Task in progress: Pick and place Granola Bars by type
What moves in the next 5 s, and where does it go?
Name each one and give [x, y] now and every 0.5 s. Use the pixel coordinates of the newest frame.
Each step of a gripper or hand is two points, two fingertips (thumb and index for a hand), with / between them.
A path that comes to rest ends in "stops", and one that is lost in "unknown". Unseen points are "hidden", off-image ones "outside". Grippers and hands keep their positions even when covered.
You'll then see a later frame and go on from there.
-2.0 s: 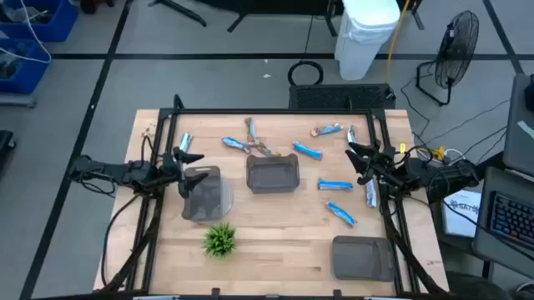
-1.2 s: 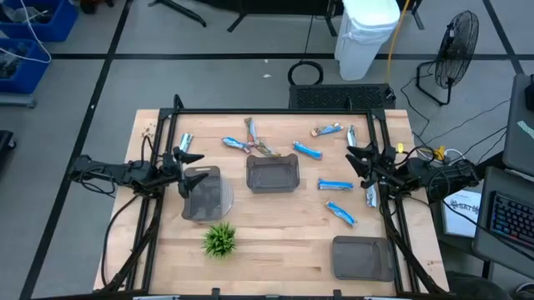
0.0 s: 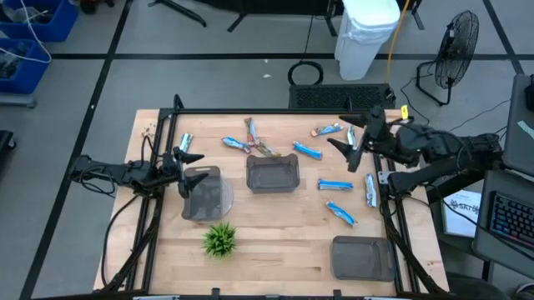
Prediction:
blue granola bar: [341, 213] [341, 213] [341, 213] [341, 213] [341, 213] [341, 213] [341, 214] [341, 214] [342, 210] [342, 204] [343, 197]
robot's right gripper: [328, 137]/[339, 117] [311, 139]/[324, 120] [321, 175]/[331, 158] [337, 197]/[347, 182] [332, 211]/[343, 198] [334, 217]/[345, 205] [337, 221]/[347, 209] [339, 217]/[344, 211] [341, 214]/[341, 214] [337, 213]/[337, 213] [340, 200]/[340, 200]

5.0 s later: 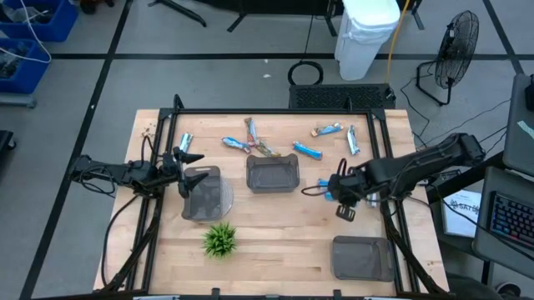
blue granola bar: [343, 197] [352, 207] [362, 216] [366, 229] [367, 246] [368, 254] stops
robot's right gripper: [340, 200]/[340, 200] [343, 182]/[343, 182] [360, 202]/[360, 202] [375, 227]/[375, 227] [369, 245]/[369, 245] [371, 263]/[371, 263] [372, 259]/[372, 259] [370, 256]/[370, 256] [374, 257]/[371, 256] [376, 256]/[366, 250] [370, 258]/[360, 248]

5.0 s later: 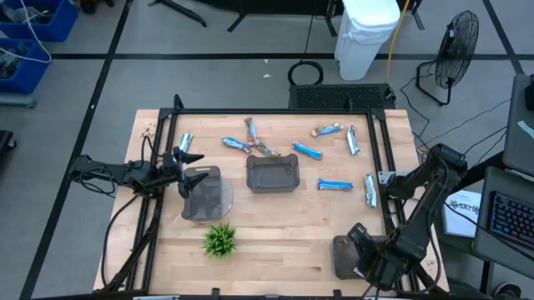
human hand: outside outside outside outside outside [385, 298]/[389, 279] [380, 298]/[375, 268] [368, 298]/[360, 258] [341, 298]/[351, 263] [328, 298]/[348, 265] [322, 298]/[348, 267]
robot's right gripper: [370, 258]/[360, 248] [364, 252]/[354, 234] [348, 218]/[338, 196] [332, 176]/[328, 154] [322, 134]/[320, 113] [335, 107]/[336, 87] [330, 110]/[331, 92] [327, 122]/[325, 106] [323, 131]/[322, 116] [323, 136]/[322, 122] [325, 135]/[323, 124]

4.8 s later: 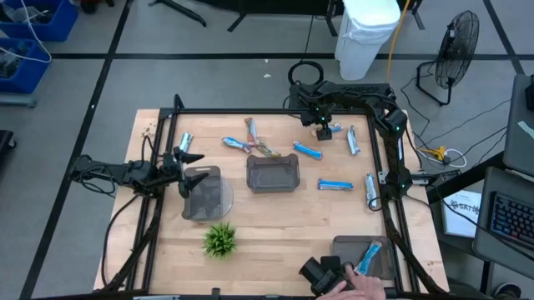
blue granola bar with brown end: [327, 130] [328, 129] [329, 128] [334, 127] [340, 127] [339, 126] [329, 135] [327, 165] [336, 201] [345, 238] hidden
robot's right gripper: [325, 136]/[323, 122] [324, 132]/[323, 126] [325, 126]/[325, 126] [326, 126]/[326, 126] [333, 126]/[333, 126] [339, 121]/[339, 121] [322, 129]/[322, 129] [316, 156]/[316, 156] [320, 191]/[320, 191] [340, 225]/[340, 225] [351, 243]/[351, 243]

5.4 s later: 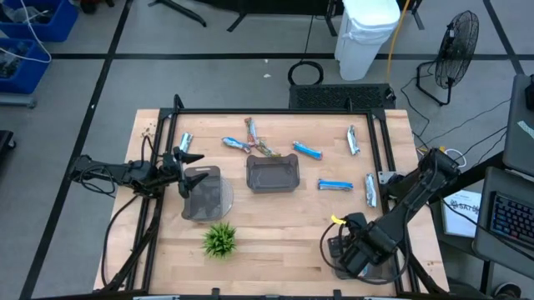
robot's right gripper: [354, 245]/[354, 245] [355, 248]/[355, 248] [360, 250]/[360, 250] [358, 249]/[362, 248] [354, 251]/[366, 248] [352, 245]/[363, 242] [343, 238]/[351, 232] [334, 232]/[338, 223] [308, 201]/[310, 190] [286, 141]/[288, 130] [271, 110]/[274, 97]

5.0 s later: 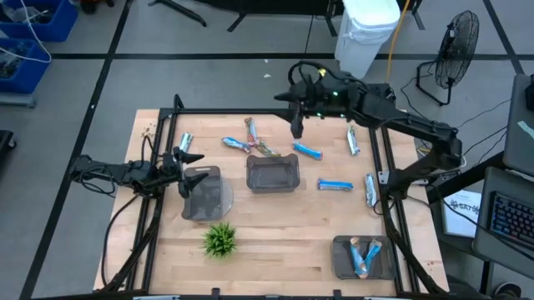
robot's right gripper: [271, 110]/[274, 97] [264, 114]/[268, 102] [262, 128]/[267, 118] [265, 142]/[270, 133] [266, 150]/[271, 141] [270, 156]/[275, 147] [271, 156]/[275, 147] [273, 156]/[277, 147] [274, 155]/[277, 149] [276, 152]/[276, 152] [275, 144]/[275, 144]

